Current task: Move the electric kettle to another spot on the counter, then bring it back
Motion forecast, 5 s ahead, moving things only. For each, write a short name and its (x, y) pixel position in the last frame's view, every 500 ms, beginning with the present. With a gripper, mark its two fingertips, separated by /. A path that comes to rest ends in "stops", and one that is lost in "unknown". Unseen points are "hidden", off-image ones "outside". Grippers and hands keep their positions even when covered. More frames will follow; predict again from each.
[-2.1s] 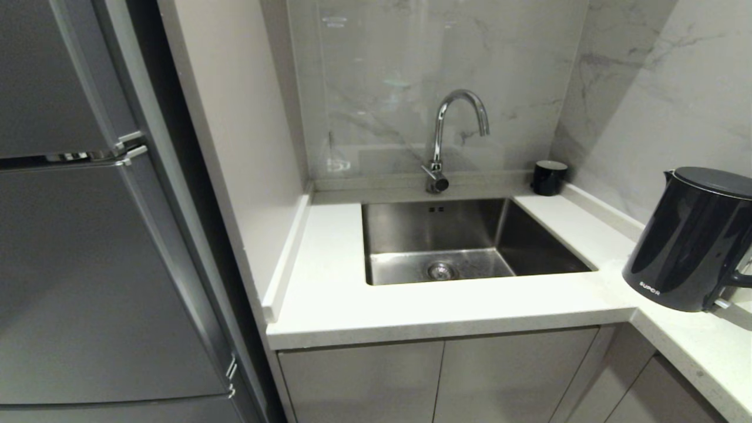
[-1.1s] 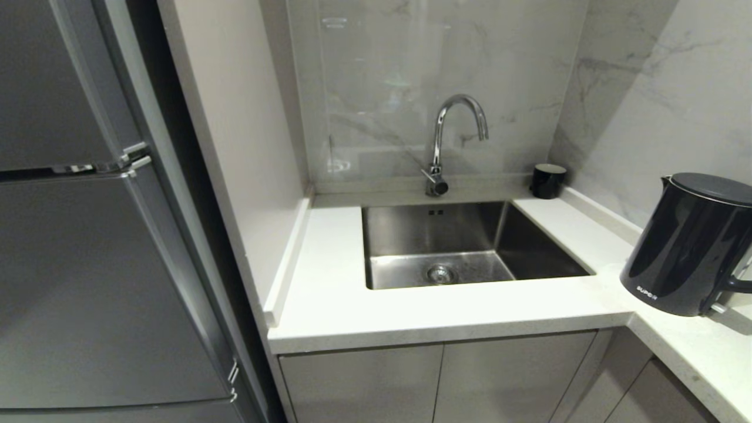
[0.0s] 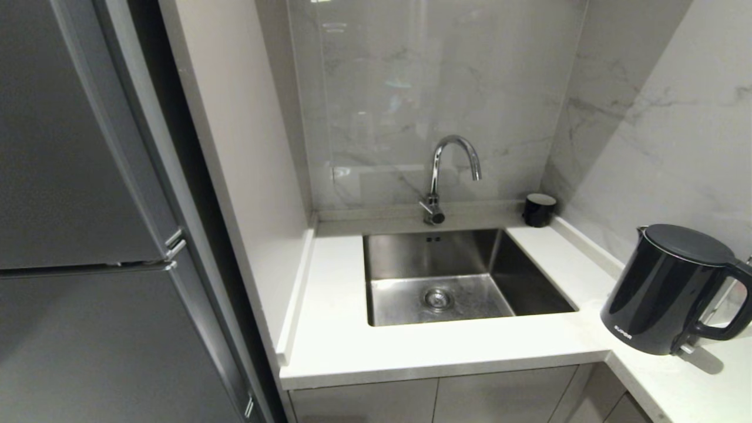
black electric kettle: (672, 291) (667, 303) (663, 310) (648, 311) (588, 295) (529, 279) (446, 267) (341, 269) (269, 279) (249, 284) (236, 287)

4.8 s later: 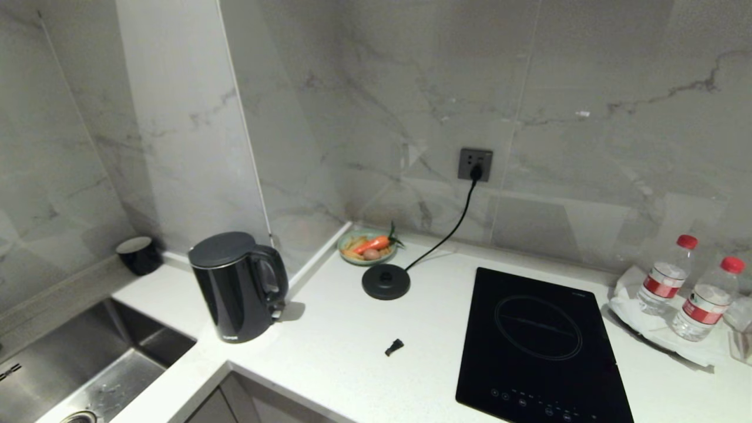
robot's left gripper: outside (36, 377)/(39, 378) (190, 262)/(192, 262) (264, 264)/(266, 264) (275, 276)/(277, 276) (271, 283)/(299, 283) (272, 269)/(313, 270) (260, 267)/(305, 266) (264, 261)/(309, 260) (268, 248)/(312, 247) (272, 247)/(301, 246)

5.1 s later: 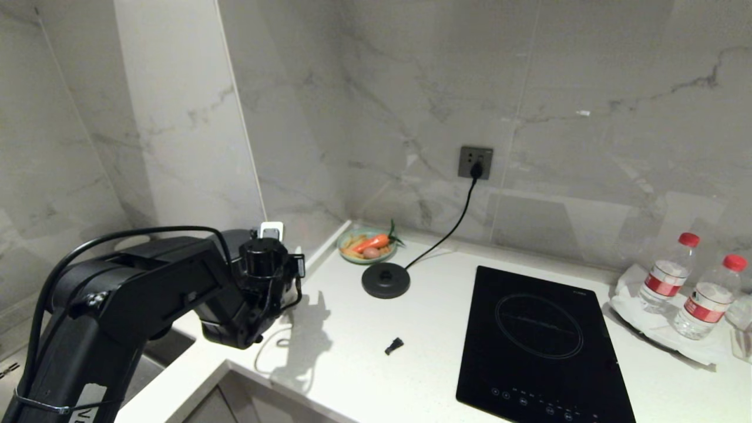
black electric kettle: (236, 287) (234, 285) (221, 281) (209, 291) (214, 305) (215, 307) (216, 304) (217, 305) (222, 305) (223, 300) (235, 287)
robot's left gripper: (272, 247)/(299, 246) (277, 246)/(287, 246) (269, 238)/(280, 237) (260, 238)/(271, 237) (261, 258)/(273, 258) (268, 260)/(282, 260) (268, 256)/(282, 256) (267, 258)/(281, 259) (269, 259)/(283, 260) (270, 258)/(283, 260) (277, 240)/(291, 241)

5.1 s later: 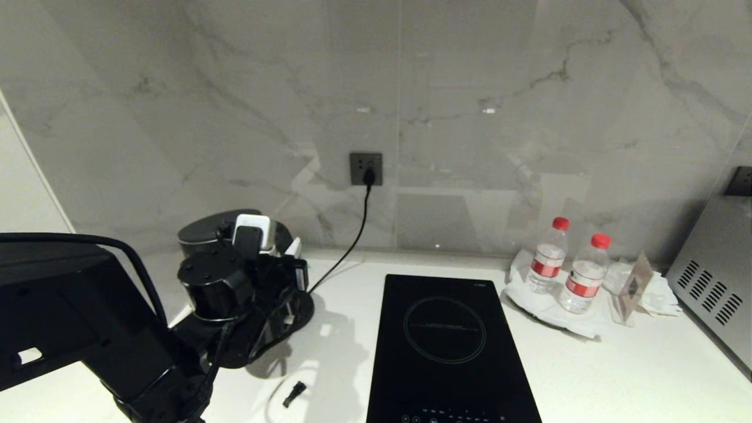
black electric kettle: (236, 286) (260, 271) (273, 265) (281, 262) (280, 265) (280, 267) stops
robot's left gripper: (281, 237)/(294, 238) (300, 222)/(313, 223) (314, 222)/(326, 222) (315, 228)/(326, 228) (316, 235)/(327, 235) (313, 239)/(323, 239) (309, 242)/(323, 242) (300, 246)/(333, 246) (292, 257)/(333, 258) (293, 275)/(338, 279) (296, 293)/(342, 298)

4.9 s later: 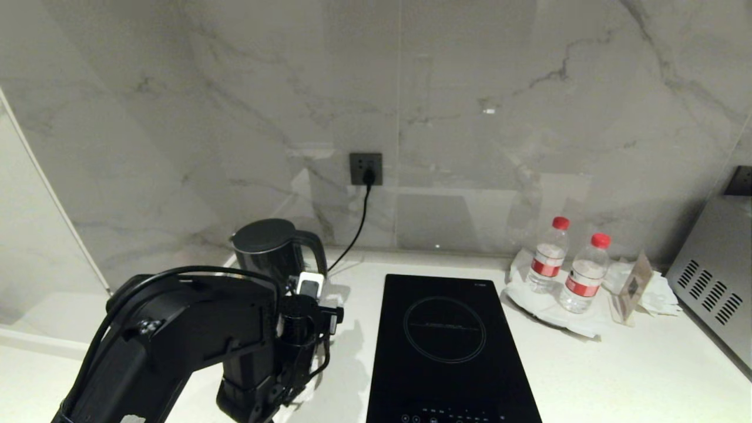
black electric kettle: (277, 270) (277, 270) (277, 270) (276, 267) (267, 253) (262, 246) stops
robot's left gripper: (293, 289)/(339, 294) (310, 300)/(357, 307) (314, 308)/(361, 317) (309, 324)/(356, 337) (312, 313)/(361, 324) (316, 305)/(365, 315) (321, 282)/(368, 286) (318, 274)/(364, 277) (307, 272)/(353, 273) (307, 275)/(352, 277) (309, 280)/(354, 282)

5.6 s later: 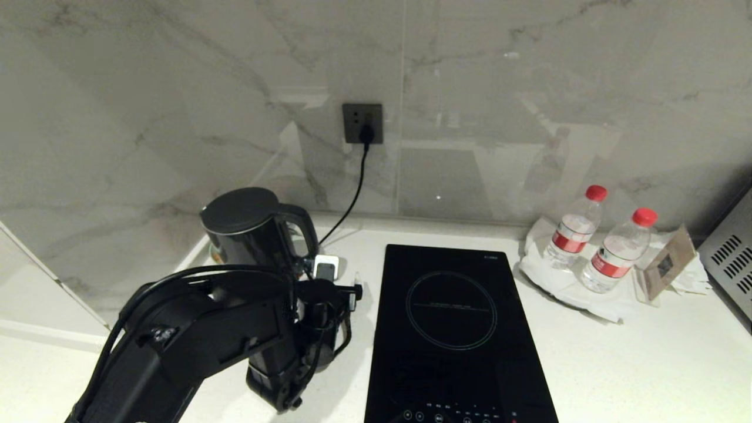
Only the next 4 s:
robot's left gripper: (311, 270)/(357, 271) (307, 282)/(354, 285) (306, 294)/(353, 299) (312, 288)/(357, 292) (314, 283)/(358, 287) (313, 281)/(357, 285) (309, 279)/(354, 282) (309, 287)/(354, 291) (308, 296)/(355, 301)

